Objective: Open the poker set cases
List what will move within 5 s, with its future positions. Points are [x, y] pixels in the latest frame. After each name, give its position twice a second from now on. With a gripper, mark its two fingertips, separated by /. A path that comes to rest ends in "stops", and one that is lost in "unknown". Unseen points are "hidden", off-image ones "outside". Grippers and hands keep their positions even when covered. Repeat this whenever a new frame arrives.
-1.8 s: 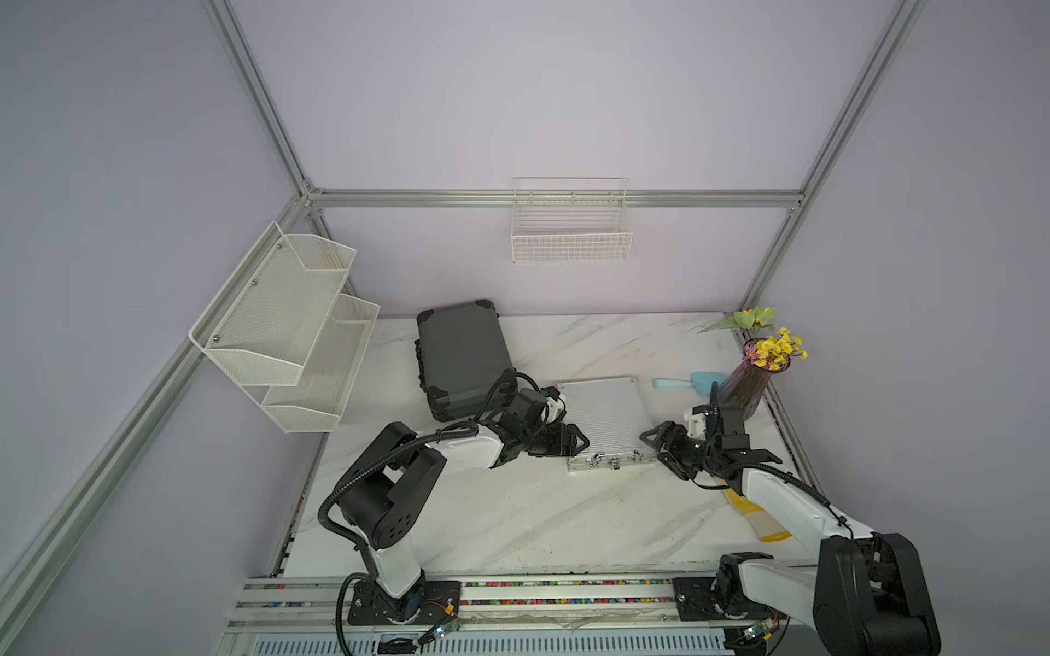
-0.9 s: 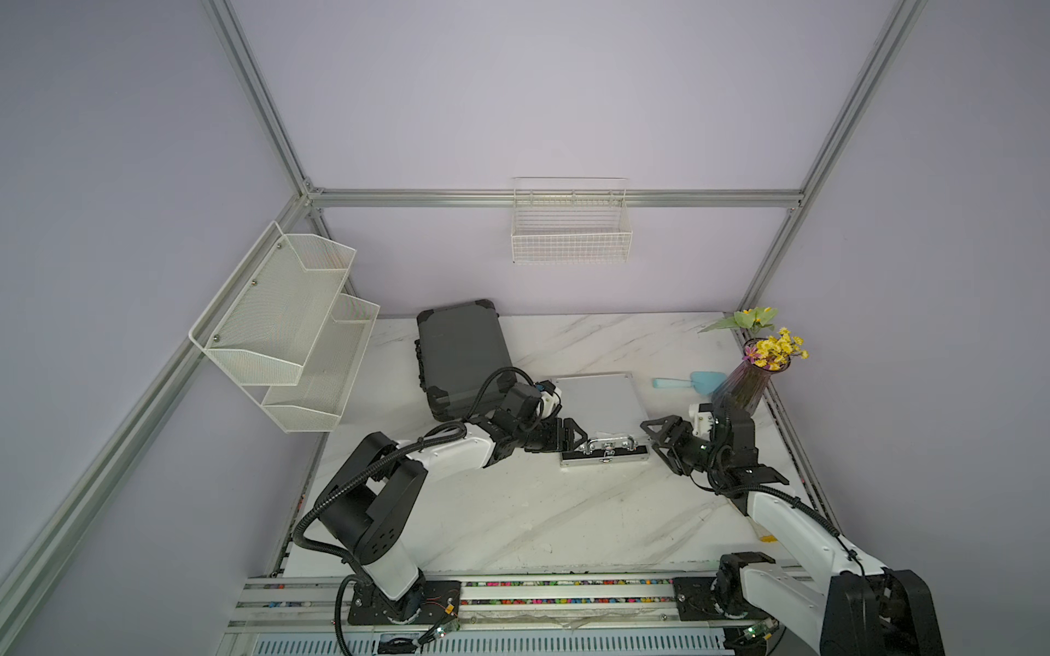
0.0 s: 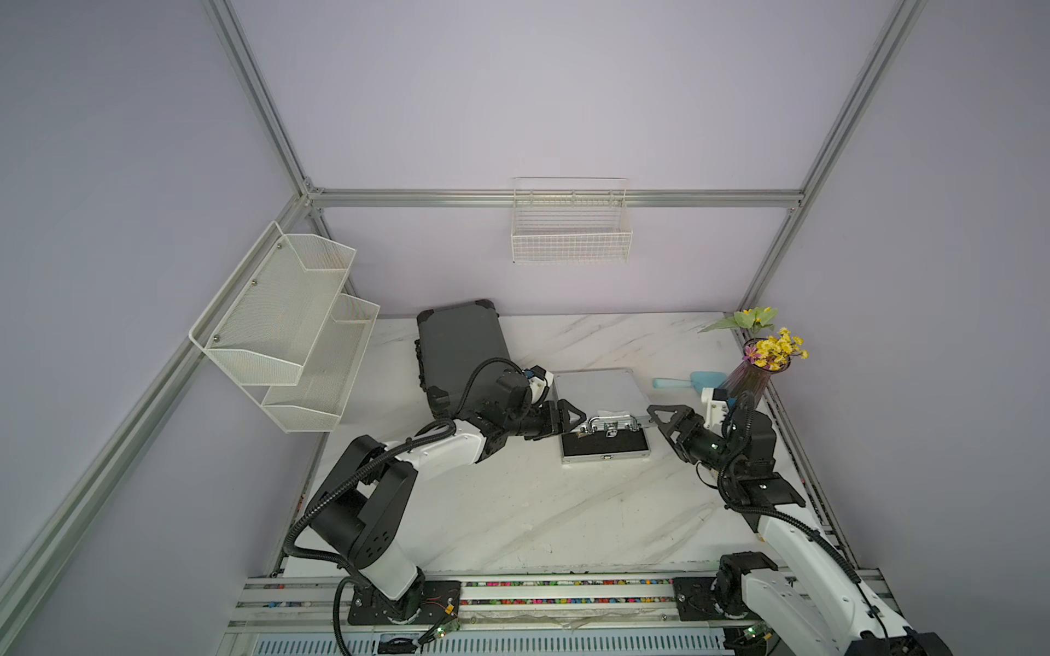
small silver poker case: [602, 415] [600, 413] [605, 412] [602, 405] [597, 399] [597, 396] [598, 392] [609, 399] [620, 425] stops
robot's left gripper: [563, 422]/[584, 416] [561, 416]/[581, 409] [565, 393]/[582, 383] [563, 377]/[578, 364] [565, 364]/[578, 350] [565, 359]/[578, 345] [567, 345]/[581, 331] [568, 343]/[582, 329] [577, 341]/[592, 327] [556, 354]/[579, 347] [559, 364]/[578, 373]
robot's right gripper: [650, 409]/[660, 426] [647, 416]/[654, 422] [629, 430]/[633, 432] [629, 437]/[631, 438] [622, 441]/[623, 442] [612, 434]/[613, 435] [609, 433]/[610, 434] [620, 450]/[621, 451] [631, 469]/[632, 470] stops

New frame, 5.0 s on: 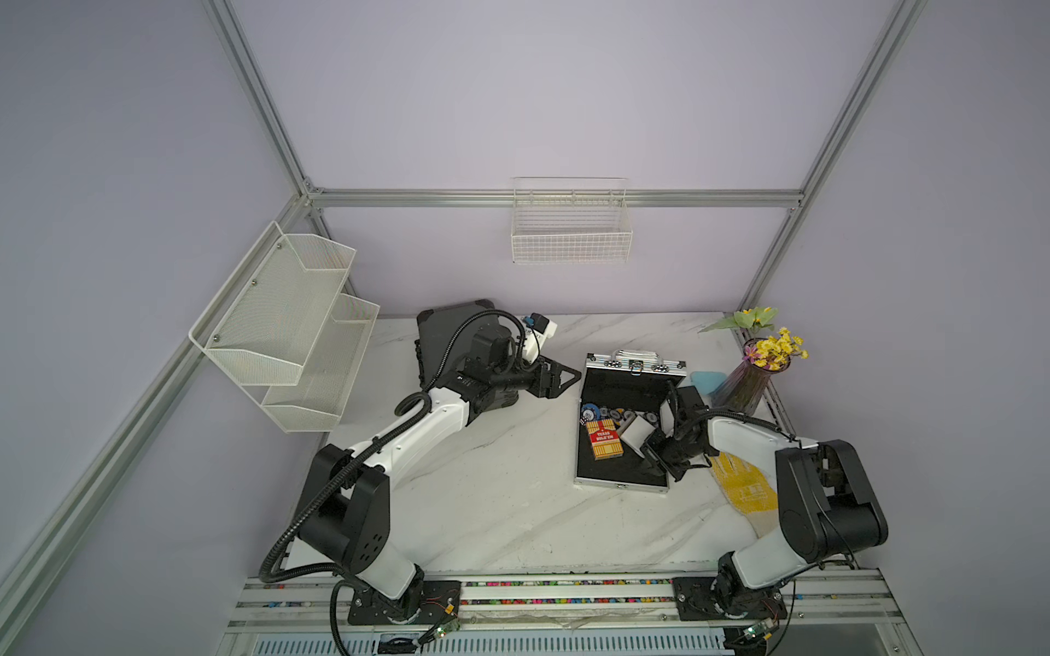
robot's left gripper: [562, 367]/[580, 375] [578, 369]/[596, 372] [581, 353]/[599, 350] [578, 351]/[598, 346] [573, 348]/[594, 342] [513, 323]/[537, 316] [426, 359]/[450, 343] [423, 388]/[443, 369] [428, 388]/[447, 370] [432, 389]/[453, 372] [434, 397]/[456, 380]
robot's right gripper: [639, 468]/[640, 470] [639, 467]/[641, 470] [639, 458]/[644, 463] [642, 452]/[648, 459] [641, 447]/[647, 453] [592, 425]/[602, 430] [513, 387]/[534, 391] [495, 375]/[516, 378] [491, 367]/[509, 371] stops

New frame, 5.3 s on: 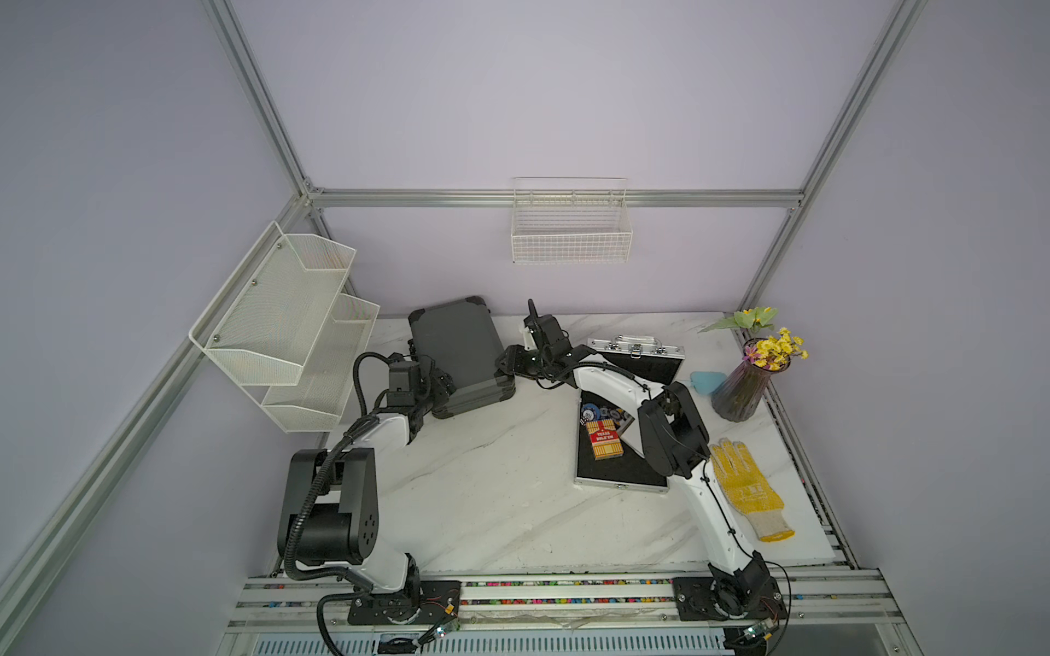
large black poker case: [461, 356] [465, 353] [469, 353] [467, 366] [432, 377] [425, 380] [425, 380] [425, 380] [425, 380] [425, 380] [434, 379]
robot's left gripper: [434, 397]/[456, 379] [447, 394]/[469, 378] [462, 396]/[484, 380] [474, 413]/[496, 396] [518, 465]/[538, 449] [455, 413]/[484, 402] [397, 399]/[427, 382] [381, 396]/[412, 380] [378, 396]/[411, 379] [378, 401]/[411, 384] [393, 401]/[423, 383]
robot's right gripper: [492, 366]/[507, 369] [497, 357]/[513, 360] [506, 353]/[520, 355] [511, 355]/[526, 356] [463, 405]/[478, 404] [465, 433]/[484, 432] [458, 423]/[478, 422] [456, 412]/[476, 411] [451, 402]/[470, 403] [454, 395]/[472, 398] [470, 381]/[486, 385]

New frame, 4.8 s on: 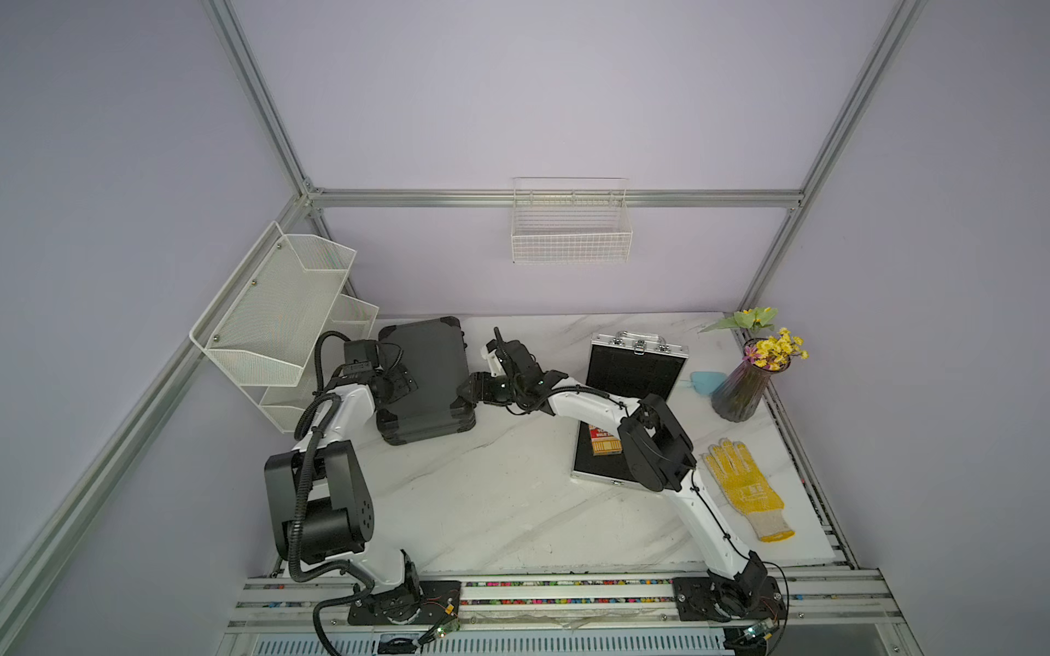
large black poker case: [425, 380] [446, 377] [463, 374] stops
robot's left gripper: [381, 400]/[413, 382] [416, 403]/[445, 386] [455, 420]/[486, 406] [413, 322]/[445, 313] [413, 308]/[445, 303] [423, 324]/[453, 318] [423, 330]/[451, 324] [420, 333]/[449, 328] stops
robot's right gripper: [458, 391]/[476, 394] [484, 371]/[500, 374] [502, 362]/[521, 365] [508, 355]/[538, 362] [480, 427]/[510, 435] [472, 417]/[500, 427] [490, 391]/[515, 404] [495, 385]/[515, 397] [501, 370]/[521, 381] [507, 364]/[527, 375] [506, 364]/[527, 375]

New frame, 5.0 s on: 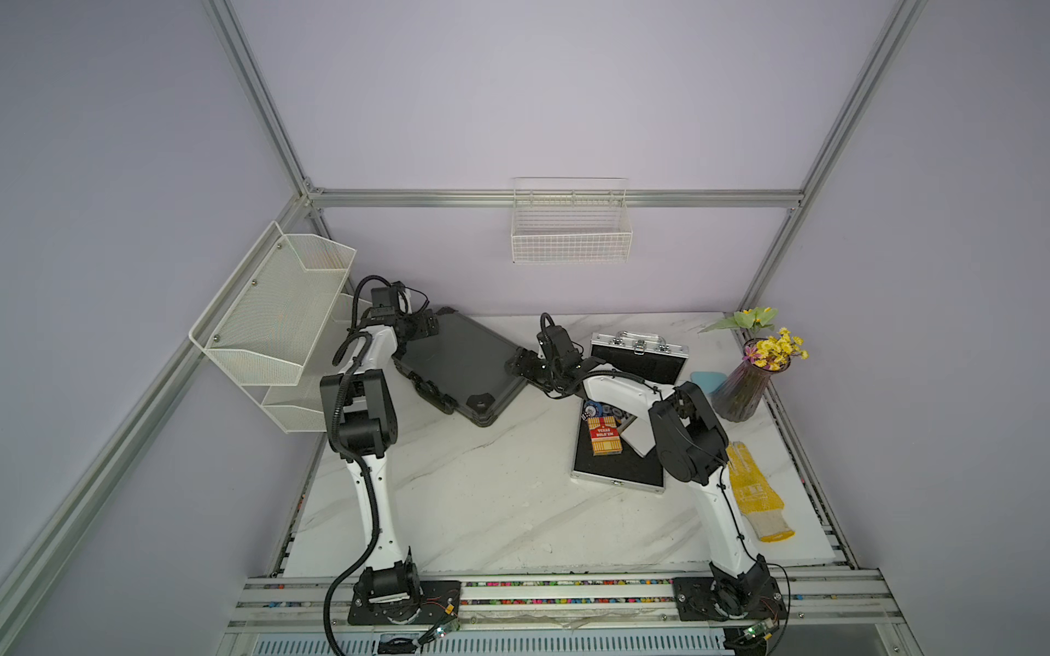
small silver poker case: [627, 410] [629, 410] [632, 410] [628, 425] [627, 440] stops
large black poker case: [463, 366] [472, 370] [481, 374] [477, 389] [474, 402] stops
robot's left gripper: [413, 334]/[441, 326] [424, 344]/[452, 337] [428, 373]/[455, 360] [419, 403]/[446, 384] [413, 423]/[440, 401] [411, 428]/[440, 405] [409, 424]/[446, 408] [550, 428]/[586, 438] [573, 443]/[607, 446] [576, 445]/[609, 442] [580, 444]/[611, 438]
robot's right gripper: [506, 364]/[527, 375] [519, 352]/[540, 364] [523, 352]/[544, 362] [516, 374]/[537, 383] [514, 391]/[536, 399] [509, 395]/[537, 401] [525, 427]/[560, 432] [637, 445]/[673, 467] [650, 458]/[685, 485] [641, 460]/[670, 489] [640, 454]/[664, 486]

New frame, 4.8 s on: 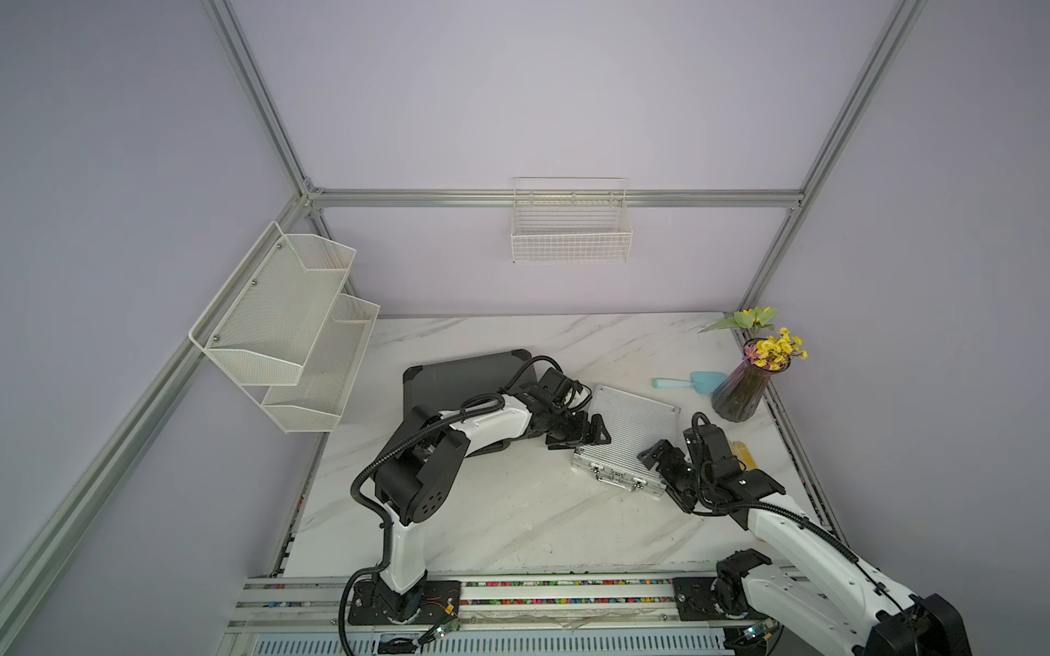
small silver poker case: [627, 440] [628, 437] [630, 430] [629, 429] [627, 430] [626, 426] [626, 417] [626, 407] [618, 401] [612, 391] [606, 381]
robot's left gripper: [579, 445]/[610, 440] [580, 442]/[611, 435] [583, 432]/[612, 422] [583, 426]/[611, 415] [580, 438]/[607, 426] [570, 410]/[596, 401] [526, 380]/[552, 375] [491, 380]/[518, 374] [524, 394]/[546, 385] [559, 374]/[578, 366] [577, 371]/[594, 360]
robot's right gripper: [639, 456]/[665, 487] [643, 449]/[665, 481] [653, 430]/[670, 464] [660, 420]/[673, 453] [660, 428]/[671, 462] [671, 406]/[678, 441] [671, 376]/[678, 413] [676, 359]/[679, 398] [669, 344]/[668, 382] [666, 331]/[661, 368] [656, 320]/[648, 356]

